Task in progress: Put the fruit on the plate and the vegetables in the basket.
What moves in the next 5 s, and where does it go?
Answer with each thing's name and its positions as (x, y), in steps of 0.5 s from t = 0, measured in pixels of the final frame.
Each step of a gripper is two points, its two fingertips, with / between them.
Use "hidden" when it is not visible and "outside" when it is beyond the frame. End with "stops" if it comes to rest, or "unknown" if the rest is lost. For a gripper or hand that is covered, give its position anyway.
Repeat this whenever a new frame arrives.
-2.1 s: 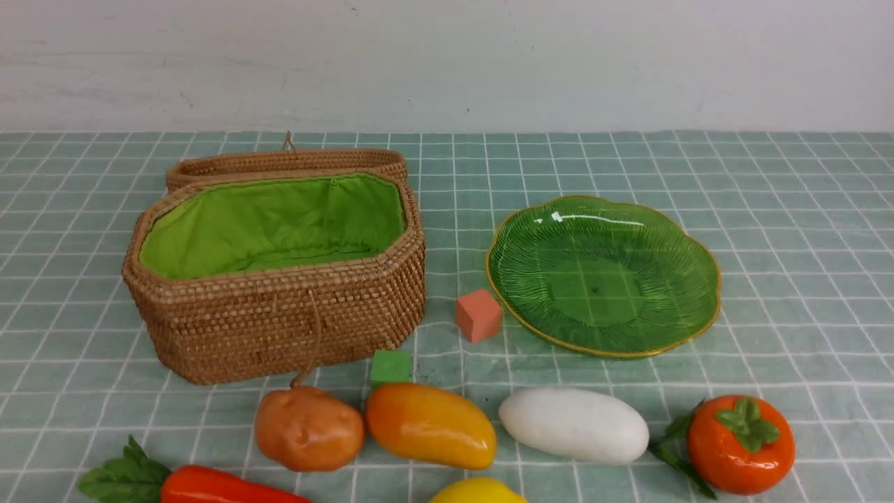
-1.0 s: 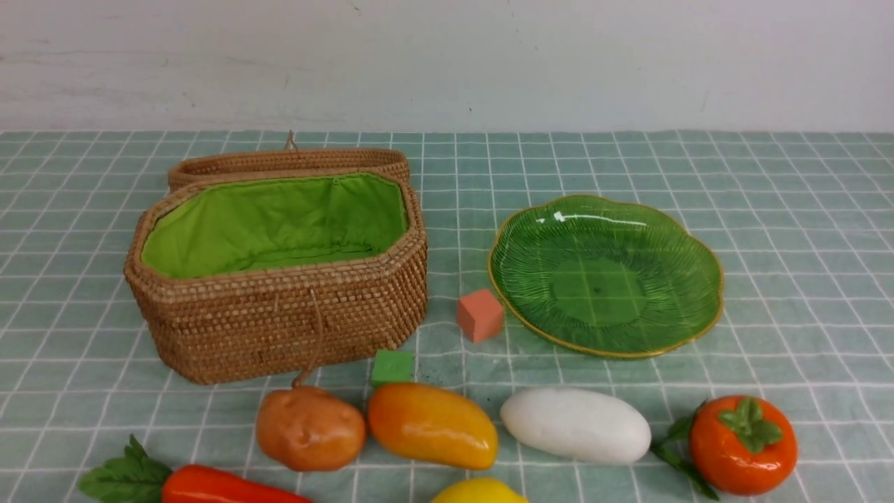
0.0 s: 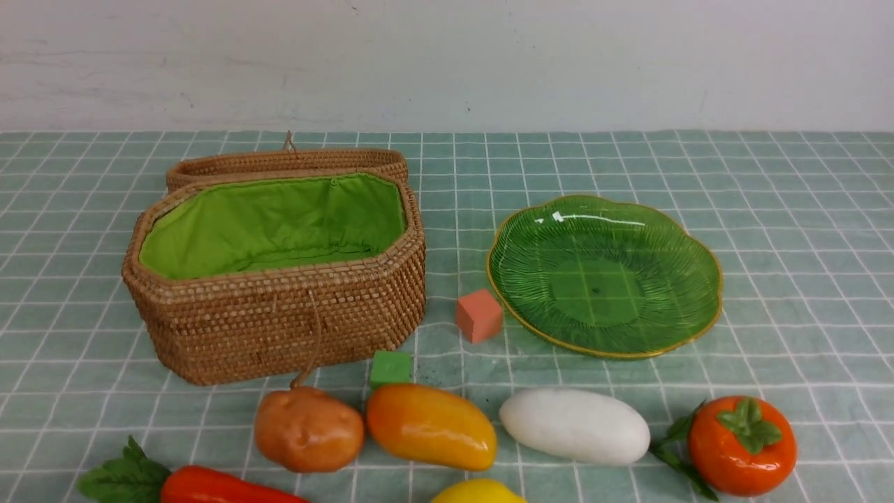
orange carrot with leaves: (204, 486) (204, 486) (204, 486) (204, 486) (203, 488) (199, 499) hidden (226, 167) (263, 271) hidden hidden
robot's left gripper: outside outside (56, 435)/(95, 433) (207, 430)/(223, 485) (227, 438)/outside outside (174, 403)/(179, 444) (256, 145)/(273, 172) (223, 166)/(263, 221) (274, 380)/(269, 456) (310, 390)/(306, 464)

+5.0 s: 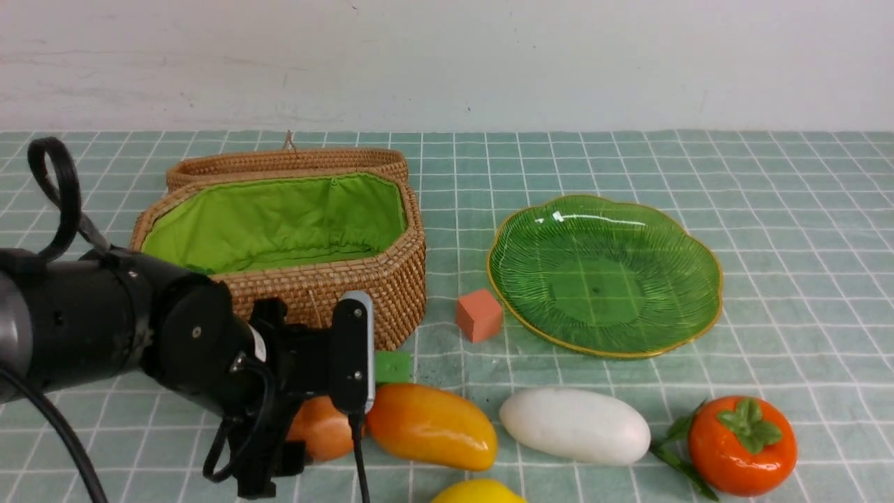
brown potato: (309, 425) (306, 437) (260, 251) (257, 203) (291, 278) hidden hidden hidden hidden hidden hidden
yellow lemon: (478, 500) (478, 500) (478, 500) (478, 500) (478, 500) (478, 500) (478, 500) hidden hidden (502, 365) (573, 291)
robot's left gripper: (310, 390)/(306, 464) (305, 400)/(300, 470) (234, 257)/(257, 326) (229, 189)/(266, 234) (230, 211)/(273, 262) (283, 256)/(315, 288) (416, 412)/(472, 479) (445, 486)/outside (437, 489)/outside (494, 274)/(551, 310) (558, 269)/(612, 282)

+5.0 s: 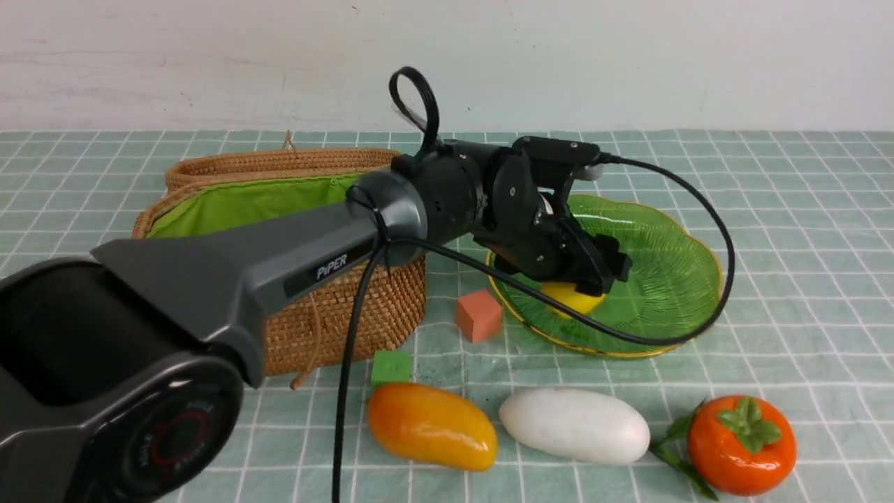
yellow lemon: (573, 291) (579, 299) (600, 310) (586, 303) stops
orange mango: (432, 426) (432, 426) (432, 426) (433, 426) (441, 423) (478, 391) (623, 148) (612, 204) (615, 246) (622, 254) (622, 254)
robot's left gripper: (558, 269)/(612, 282) (529, 263)/(594, 284) (423, 296)/(429, 362) (419, 369)/(412, 437) (429, 392)/(423, 459) (460, 360)/(460, 425) (586, 145)/(628, 189) (579, 197)/(618, 235) (588, 190)/(632, 231) (541, 136)/(570, 183) (0, 94)/(1, 94)

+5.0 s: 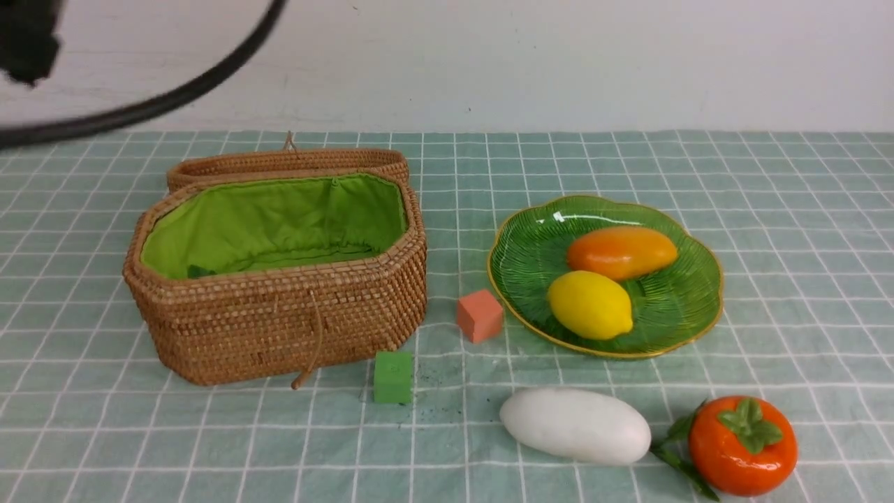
robot's left gripper: (38, 64)/(38, 64) outside outside outside outside stops

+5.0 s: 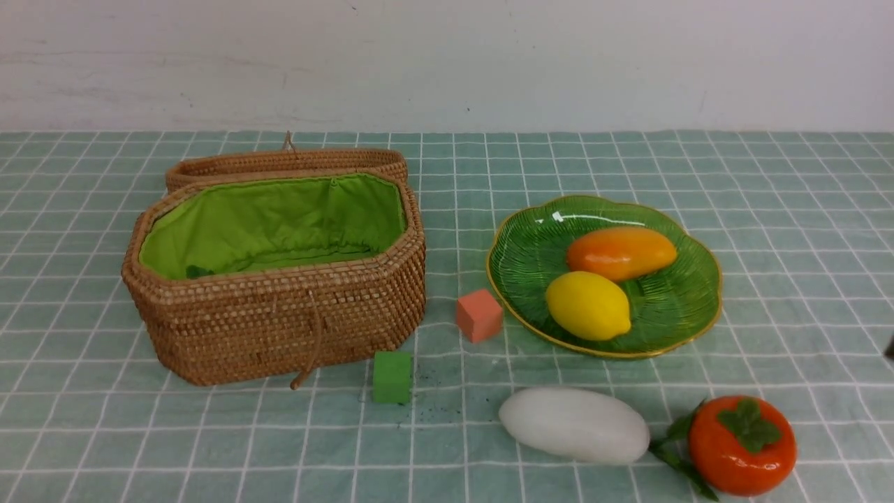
red-orange persimmon: (742, 444) (721, 436) (711, 428) (708, 388) (690, 278) (668, 289) hidden hidden (676, 291) hidden (676, 291)
white radish with leaves: (584, 428) (580, 425) (573, 421) (573, 423) (573, 423) (573, 423) (573, 423) (573, 423) (569, 421) (485, 319) (327, 162)
robot's right gripper: outside (718, 425)/(779, 448) (706, 418)/(756, 442) (714, 356)/(755, 369) (692, 269)/(729, 284) (675, 262)/(732, 285) (608, 353)/(633, 309) (570, 450)/(575, 377) (566, 456)/(570, 398) (512, 377)/(522, 321) (308, 157)/(338, 112)

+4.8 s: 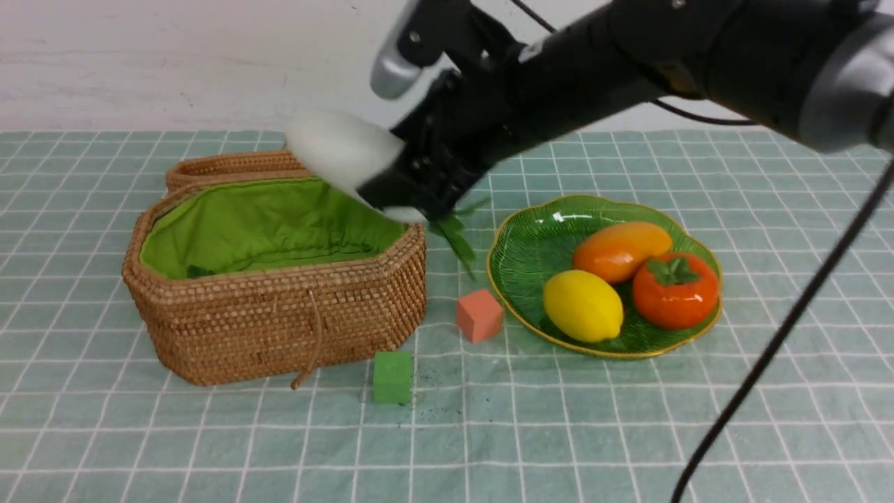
orange carrot with leaves: (263, 279) (263, 279) (282, 275) (296, 272) (296, 272) (296, 272) hidden hidden hidden hidden hidden
white radish with leaves: (369, 170) (265, 150) (251, 192) (256, 226) stops
robot's right gripper: (367, 189)/(391, 139) (259, 179)/(288, 127) (242, 282)/(259, 223) outside/(453, 454) outside outside (244, 150)/(267, 97) (245, 195)/(279, 128) (368, 257)/(380, 218) (667, 163)/(667, 163) (723, 143)/(724, 143)

